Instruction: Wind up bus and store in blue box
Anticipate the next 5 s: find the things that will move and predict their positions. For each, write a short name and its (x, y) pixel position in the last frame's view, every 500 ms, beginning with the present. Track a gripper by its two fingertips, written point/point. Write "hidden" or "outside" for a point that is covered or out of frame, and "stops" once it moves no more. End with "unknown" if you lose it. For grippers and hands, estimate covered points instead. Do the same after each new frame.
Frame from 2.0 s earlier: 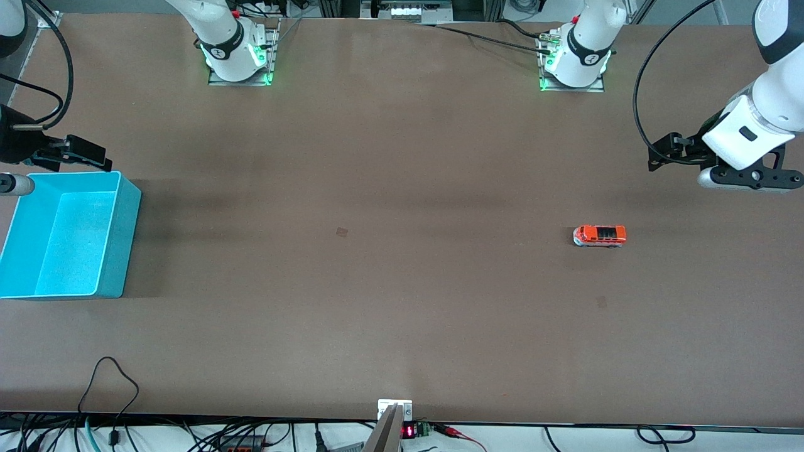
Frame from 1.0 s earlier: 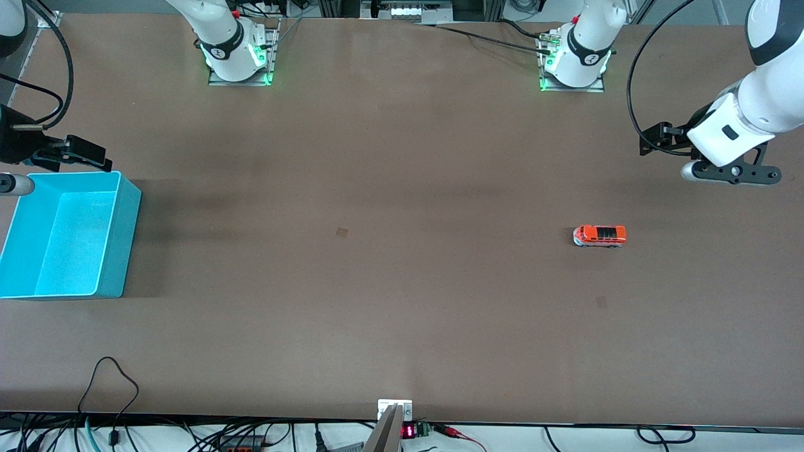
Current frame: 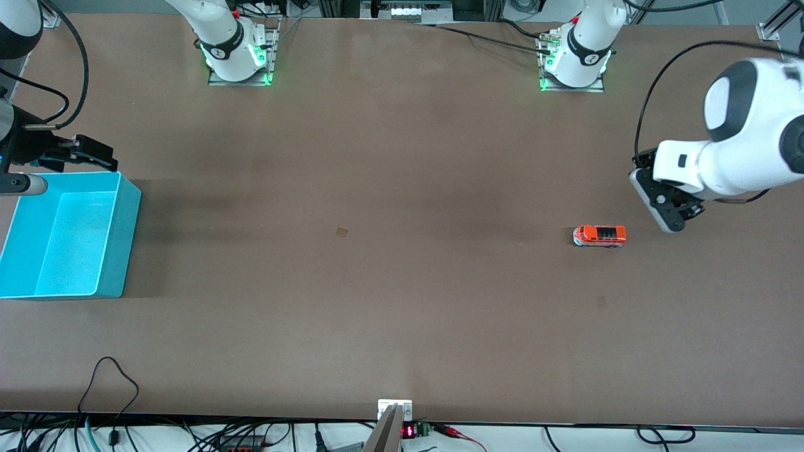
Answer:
orange toy bus: (599, 235) (599, 235) (599, 235) (599, 235) (599, 235) (630, 234) (662, 234) (685, 235) (671, 234) (596, 231) (480, 225)
robot's left gripper: (631, 176)/(654, 211) (609, 208)/(620, 242) (598, 222)/(604, 254) (594, 228)/(597, 246) (594, 228)/(598, 246) (623, 228)/(627, 245) (663, 229)/(667, 246) (682, 231)/(685, 248) (680, 226)/(685, 252) (686, 212)/(693, 244) (693, 180)/(707, 214)
robot's right gripper: (64, 167)/(113, 167) (64, 167)/(112, 167) (64, 167)/(113, 167) (68, 166)/(115, 168) (68, 166)/(115, 168) (68, 166)/(115, 168) (71, 169)/(118, 171) (76, 172)/(122, 173) (82, 176)/(128, 178) (90, 180)/(135, 181) (104, 190)/(147, 191)

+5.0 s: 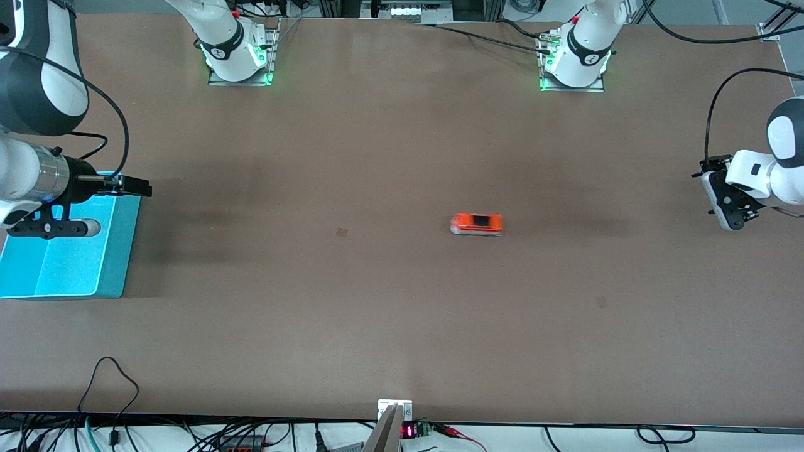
orange toy bus: (476, 225) (301, 215) (159, 207) stops
robot's left gripper: (693, 179)/(708, 213) (675, 168)/(704, 198) (637, 165)/(680, 181) (635, 170)/(682, 184) (646, 191)/(695, 194) (654, 177)/(703, 179) (645, 173)/(694, 177) stops
robot's right gripper: (104, 191)/(147, 191) (108, 192)/(150, 193) (107, 193)/(149, 192) (107, 194)/(149, 192) (114, 201)/(154, 190) (125, 198)/(156, 176) (126, 213)/(143, 182) (138, 215)/(149, 183) (148, 216)/(158, 185) (153, 221)/(162, 191) (159, 217)/(164, 200)

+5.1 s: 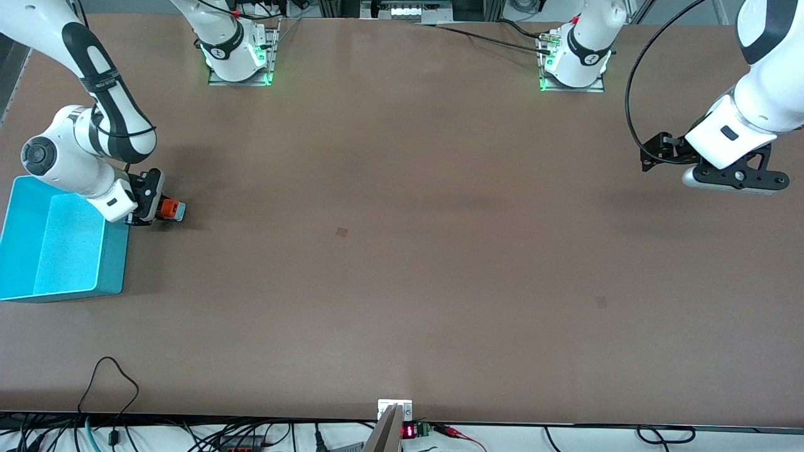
orange toy bus: (160, 208) (158, 212) (131, 215) (83, 209) stops
robot's right gripper: (159, 218)/(164, 201) (157, 222)/(166, 206) (126, 223)/(144, 210) (58, 205)/(80, 202) (53, 213)/(74, 213) (64, 216)/(83, 216) (67, 215)/(86, 215) (33, 218)/(69, 217) outside/(45, 186) (50, 162)/(97, 164) (58, 156)/(107, 157)

